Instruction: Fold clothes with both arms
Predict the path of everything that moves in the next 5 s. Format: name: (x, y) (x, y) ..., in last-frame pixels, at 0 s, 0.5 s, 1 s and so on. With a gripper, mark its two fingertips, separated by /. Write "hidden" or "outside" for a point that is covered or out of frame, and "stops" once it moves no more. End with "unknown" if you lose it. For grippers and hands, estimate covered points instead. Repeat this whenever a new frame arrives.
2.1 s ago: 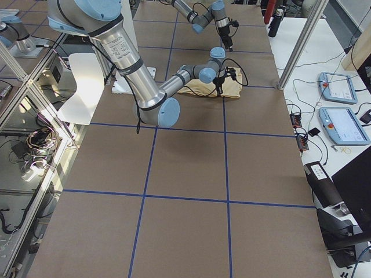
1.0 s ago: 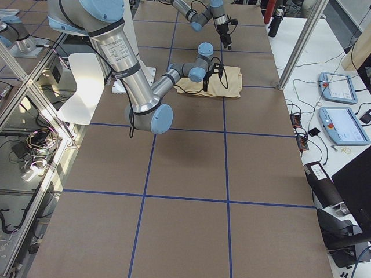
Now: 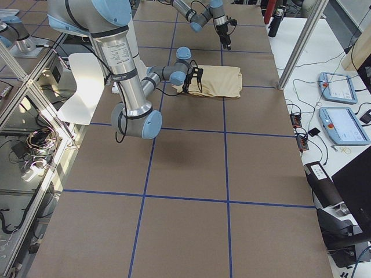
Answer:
robot's left gripper: (225, 49)/(229, 51) (225, 49)/(229, 51) (225, 49)/(229, 51) (225, 49)/(229, 51) (225, 49)/(229, 51) (225, 49)/(229, 51) (225, 50)/(228, 51) (219, 51)/(223, 51) (200, 54)/(204, 53) (188, 61)/(192, 60) (185, 64)/(189, 64)
robot's right gripper: (190, 84)/(187, 92) (190, 84)/(188, 91) (191, 86)/(189, 93) (190, 88)/(189, 92) (189, 89)/(189, 90) (187, 90)/(187, 90) (187, 90)/(187, 91) (188, 82)/(185, 90) (187, 74)/(182, 85) stops

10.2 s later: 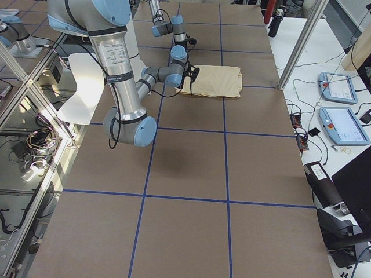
robot's right gripper: (187, 76)/(182, 87) (185, 78)/(179, 89) (183, 80)/(177, 90) (184, 80)/(176, 88) (185, 82)/(177, 90) stops

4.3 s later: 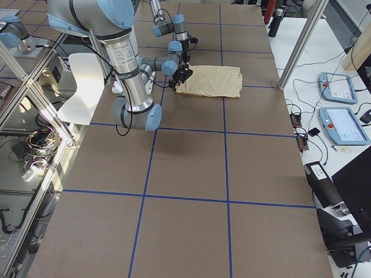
robot's left gripper: (187, 68)/(187, 68) (187, 68)/(187, 68) (187, 68)/(187, 68) (187, 68)/(187, 68) (187, 68)/(187, 68) (187, 68)/(187, 68) (187, 68)/(187, 68) (187, 68)/(187, 68) (186, 67)/(186, 67) (175, 68)/(175, 68) (168, 66)/(168, 66)
robot's right gripper: (182, 83)/(174, 90) (182, 83)/(174, 90) (182, 83)/(174, 90) (182, 83)/(175, 89) (182, 83)/(176, 88) (182, 83)/(176, 88) (181, 84)/(177, 88) (181, 85)/(180, 85) (178, 84)/(178, 84) (171, 84)/(171, 84) (171, 82)/(170, 82)

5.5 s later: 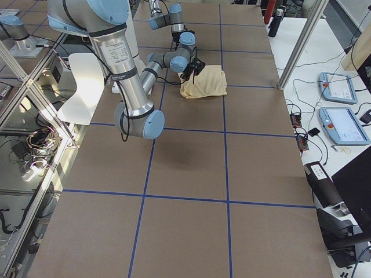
pale yellow shirt: (202, 81) (206, 79) (210, 79) (212, 79) stops
robot's left gripper: (182, 62)/(182, 62) (200, 55)/(201, 55) (213, 57)/(213, 57) (220, 56)/(220, 56) (223, 62)/(223, 62) (224, 63)/(224, 63) (223, 63)/(225, 63) (223, 56)/(230, 57) (220, 45)/(226, 46) (219, 41)/(224, 42) (219, 41)/(224, 42)
robot's right gripper: (188, 80)/(187, 80) (199, 76)/(199, 77) (209, 75)/(209, 75) (218, 75)/(217, 75) (220, 78)/(220, 79) (221, 79)/(221, 79) (223, 78)/(222, 80) (228, 70)/(222, 80) (217, 67)/(213, 77) (211, 72)/(211, 79) (215, 75)/(215, 80)

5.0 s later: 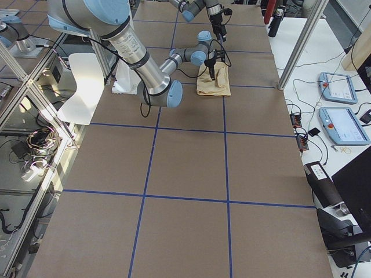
robot's left gripper: (219, 41)/(224, 42) (219, 41)/(224, 42) (219, 40)/(224, 41) (220, 36)/(225, 37) (218, 22)/(221, 25) (219, 15)/(222, 18) (217, 17)/(219, 21) (217, 7)/(215, 13) outside/(214, 4) outside outside
robot's right gripper: (214, 75)/(215, 80) (223, 76)/(224, 81) (233, 75)/(234, 80) (237, 70)/(238, 79) (237, 81)/(238, 91) (232, 98)/(233, 110) (233, 120)/(233, 132) (233, 140)/(236, 154) (230, 152)/(233, 169) (220, 169)/(222, 189) (207, 184)/(208, 205)

